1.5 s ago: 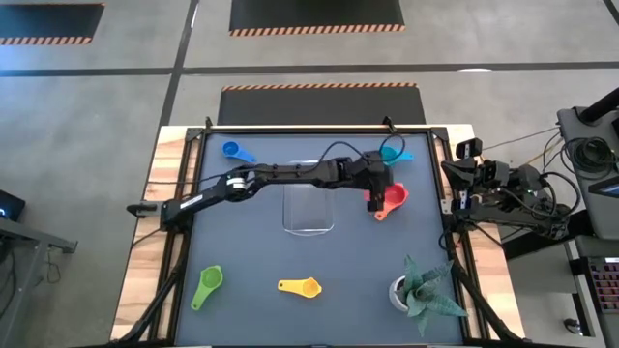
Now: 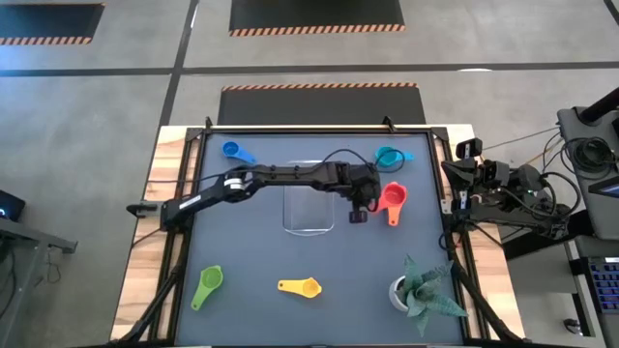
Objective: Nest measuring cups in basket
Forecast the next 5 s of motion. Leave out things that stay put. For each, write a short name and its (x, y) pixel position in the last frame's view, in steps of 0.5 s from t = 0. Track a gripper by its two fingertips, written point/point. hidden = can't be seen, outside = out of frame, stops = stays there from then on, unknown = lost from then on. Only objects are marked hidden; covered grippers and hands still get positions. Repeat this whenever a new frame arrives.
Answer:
robot's left gripper: (370, 200)/(370, 200) (377, 211)/(377, 211) (376, 212)/(376, 212) (376, 212)/(376, 212) (374, 213)/(374, 213) (374, 213)/(374, 213) (376, 211)/(376, 211) (379, 213)/(379, 213) (373, 214)/(373, 214) (382, 221)/(382, 221) (382, 224)/(382, 224)
robot's right gripper: (442, 164)/(442, 164) (442, 164)/(442, 164) (417, 158)/(417, 158) (418, 185)/(418, 185) (411, 202)/(411, 202) (403, 209)/(403, 209) (400, 210)/(400, 210) stops

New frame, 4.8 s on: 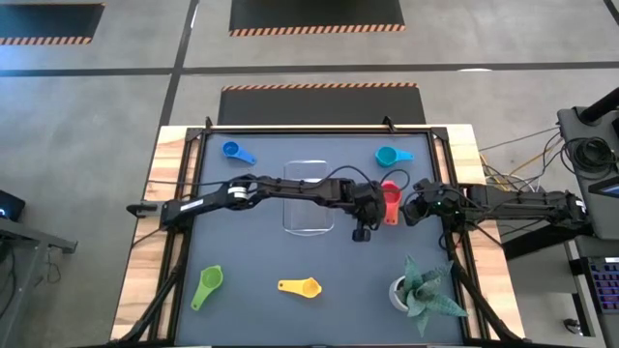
robot's left gripper: (377, 223)/(377, 223) (387, 225)/(387, 225) (384, 226)/(384, 226) (385, 225)/(385, 225) (376, 219)/(376, 219) (380, 216)/(380, 216) (378, 217)/(378, 217) (379, 213)/(379, 213) (361, 205)/(361, 205) (316, 196)/(316, 196) (270, 175)/(270, 175)
robot's right gripper: (398, 211)/(398, 211) (397, 212)/(397, 212) (395, 212)/(395, 212) (394, 212)/(394, 212) (394, 212)/(394, 212) (390, 211)/(390, 211) (397, 212)/(397, 212) (400, 196)/(400, 196) (397, 188)/(397, 187) (396, 181)/(396, 180) (388, 176)/(388, 176)

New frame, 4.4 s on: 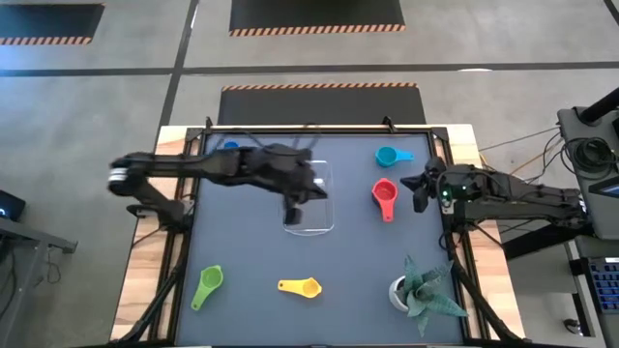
teal measuring cup: (392, 156) (392, 156) (392, 156) (392, 156) (392, 156) (392, 156) (392, 156) (392, 157) (392, 157) (397, 155) (397, 144)
robot's left gripper: (326, 197)/(326, 197) (274, 175)/(274, 175) (260, 176)/(260, 176) stops
robot's right gripper: (396, 182)/(396, 182) (390, 176)/(390, 176) (384, 165)/(384, 165) (388, 147)/(388, 147) (388, 153)/(388, 153) (390, 157)/(388, 149) (388, 160)/(386, 153) (386, 160)/(384, 153) (385, 159)/(385, 156) (388, 153)/(388, 153) (389, 139)/(389, 139)

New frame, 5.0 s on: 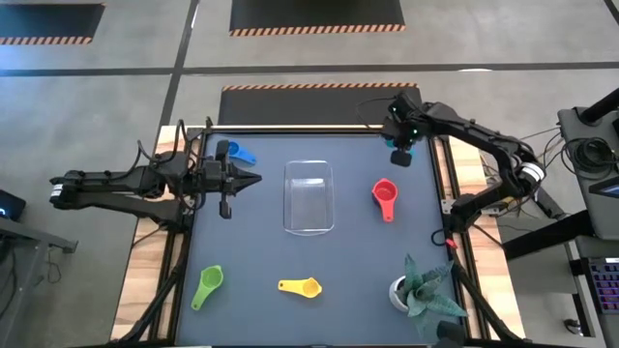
teal measuring cup: (397, 144) (391, 154) (385, 178) (386, 189) (387, 192) (388, 194) stops
robot's right gripper: (389, 139)/(389, 139) (383, 153)/(384, 153) (377, 178)/(377, 178) (380, 187)/(380, 187) (378, 192)/(378, 192) (378, 193)/(378, 193) (372, 192)/(375, 189) (391, 202)/(391, 202) (389, 208)/(389, 208) stops

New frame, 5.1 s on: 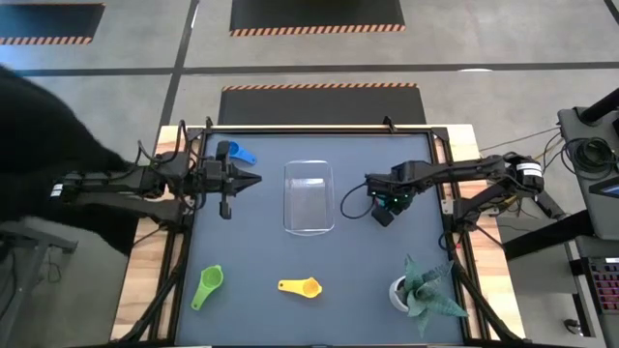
green measuring cup: (208, 285) (208, 285) (208, 285) (208, 285) (208, 285) (208, 285) (208, 285) (208, 286) (208, 287) (208, 289) (240, 260)
robot's left gripper: (262, 179)/(262, 179) (262, 179)/(262, 179) (263, 179)/(263, 179) (271, 190)/(271, 190) (259, 199)/(259, 199) (250, 234)/(250, 234) (225, 266)/(227, 267) (214, 275)/(222, 280) (214, 283)/(220, 286) (218, 287)/(218, 288) (226, 285)/(226, 285)
robot's right gripper: (386, 209)/(386, 209) (387, 208)/(387, 208) (380, 182)/(380, 182) (369, 166)/(369, 166) (379, 167)/(379, 167) (390, 167)/(391, 167) stops

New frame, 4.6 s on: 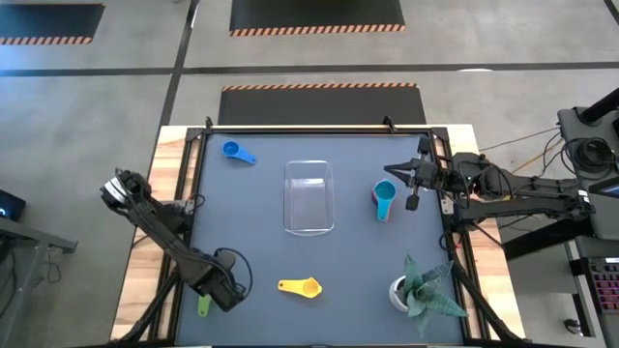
green measuring cup: (208, 289) (248, 253) (289, 216) (323, 200) (348, 190) (363, 182) (373, 184) (377, 186) (380, 189) stops
robot's left gripper: (218, 288)/(218, 288) (232, 284)/(232, 284) (298, 220)/(298, 220) (328, 197)/(328, 197) (355, 195)/(355, 195) (369, 187)/(369, 187) (377, 186)/(378, 186) (383, 192)/(383, 192) (385, 191)/(385, 192) stops
robot's right gripper: (391, 166)/(391, 166) (391, 165)/(391, 165) (391, 166)/(391, 166) (396, 171)/(396, 171) (402, 172)/(402, 172) stops

